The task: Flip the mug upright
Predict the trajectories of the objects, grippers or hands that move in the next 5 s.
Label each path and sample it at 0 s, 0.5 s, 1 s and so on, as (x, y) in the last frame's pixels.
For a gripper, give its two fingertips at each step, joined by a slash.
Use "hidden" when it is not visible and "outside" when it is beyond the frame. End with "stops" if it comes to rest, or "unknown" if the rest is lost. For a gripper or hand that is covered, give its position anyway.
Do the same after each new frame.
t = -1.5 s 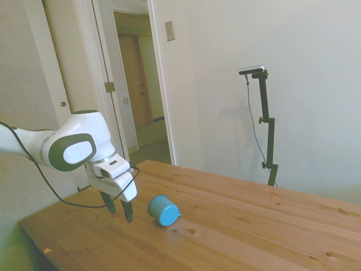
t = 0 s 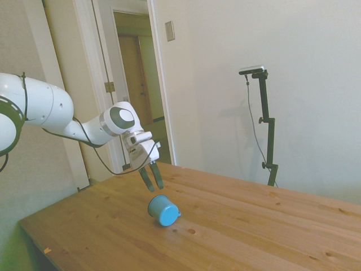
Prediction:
blue mug: (164, 211) (164, 211) (164, 211) (164, 211) (164, 211) (164, 211) (164, 211) (167, 213) (166, 210) (162, 195) (159, 188)
gripper: (161, 187)/(153, 190) (158, 188)/(153, 195) (162, 194)/(158, 202) (164, 193)/(161, 203) (165, 196)/(163, 207) (167, 196)/(164, 207) (166, 200)/(164, 209) (165, 205)/(164, 210) (166, 207)/(166, 207) (165, 193)/(165, 193) (161, 186)/(161, 186)

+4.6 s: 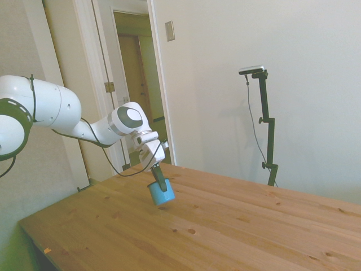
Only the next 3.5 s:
blue mug: (161, 191) (158, 187) (155, 183) (159, 191) (160, 191) (160, 191) (160, 191) (164, 192)
gripper: (165, 190)/(165, 190) (159, 185)/(159, 185) (158, 184)/(158, 184) (160, 192)/(160, 192) (162, 195)/(162, 195) (163, 200)/(163, 199) (167, 203)/(165, 197) (174, 195)/(172, 185)

